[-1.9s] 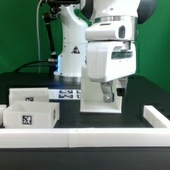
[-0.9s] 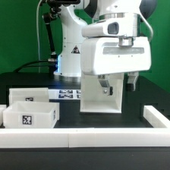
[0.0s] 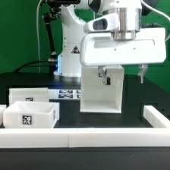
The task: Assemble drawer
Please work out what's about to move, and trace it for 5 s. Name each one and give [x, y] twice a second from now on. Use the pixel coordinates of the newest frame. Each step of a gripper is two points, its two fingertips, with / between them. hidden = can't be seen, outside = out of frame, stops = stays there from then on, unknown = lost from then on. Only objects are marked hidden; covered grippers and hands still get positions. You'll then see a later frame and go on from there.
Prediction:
large white drawer housing: [102, 88] [102, 88] [102, 88] [102, 88] [102, 88] [102, 88] [103, 88] [105, 90] [107, 93] [110, 96] [113, 100]
gripper: [110, 84]/[137, 82] [110, 61]/[136, 60] [110, 63]/[136, 62] [109, 62]/[133, 62] [111, 70]/[135, 70] [118, 71]/[127, 71] [122, 71]/[123, 71] [123, 72]/[124, 72] [126, 76]/[128, 76] [129, 76]/[130, 76] [137, 81]/[138, 81]

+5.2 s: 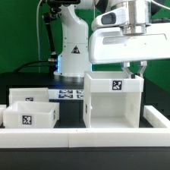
large white drawer housing: [113, 101] [116, 102] [119, 102] [119, 100] [123, 99] [128, 99] [134, 99] [140, 101] [139, 102] stops
gripper: [135, 81]/[136, 81] [140, 83]/[141, 82] [143, 82]/[144, 82] [146, 80]/[148, 79] [139, 78]/[141, 78] [139, 76]/[141, 75] [142, 78]/[143, 77] [147, 79]/[148, 78] [145, 80]/[149, 77] [136, 80]/[152, 70] [123, 60]/[145, 46]

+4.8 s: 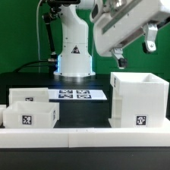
gripper: [126, 66]/[148, 53] [123, 62]/[145, 49] [103, 62]/[136, 56] [92, 62]/[125, 59] [58, 71]/[88, 66] [54, 72]/[84, 69] [45, 82]/[75, 81] [43, 90]/[72, 88] [41, 96]/[69, 94] [37, 106]/[65, 106] [38, 116]/[65, 116]

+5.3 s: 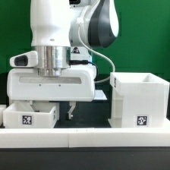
white drawer tray with knob: [31, 116] [31, 116] [31, 116] [32, 112] [36, 110] [42, 110] [49, 111] [60, 112] [71, 113] [83, 113] [85, 114]
gripper: [38, 119]/[65, 120] [47, 119]/[63, 120] [54, 119]/[56, 120] [55, 118]/[56, 118] [57, 112]/[59, 112] [57, 112]/[59, 112] [60, 111]/[62, 111] [65, 112]/[66, 112] [66, 113]/[66, 112] [81, 112]/[81, 112] [80, 114]/[81, 114]

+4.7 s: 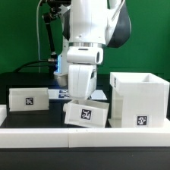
white drawer tray with knob: [87, 113] [84, 115] [86, 116] [83, 116] [76, 116] [82, 116] [95, 118] [101, 118] [103, 119] [106, 119] [107, 120]
gripper: [83, 113]/[83, 113] [81, 114]/[81, 114] [82, 114]/[82, 114] [80, 114]/[80, 113] [66, 114]/[66, 114] [80, 115]/[80, 114] [83, 116]/[83, 115] [88, 116]/[88, 115] [90, 116]/[90, 116] [93, 117]/[93, 116] [95, 117]/[95, 116]

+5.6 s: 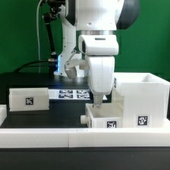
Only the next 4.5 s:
white drawer tray with knob: [108, 120] [108, 120] [108, 120] [110, 120] [116, 120] [119, 120] [132, 120] [135, 120] stops
gripper: [97, 107]/[93, 100] [82, 107]/[76, 97] [78, 112]/[72, 101] [81, 126]/[76, 113] [94, 128]/[89, 115] [93, 129]/[89, 116] [114, 127]/[108, 114] [99, 129]/[94, 116] [69, 119]/[70, 108] [49, 102]/[53, 93]

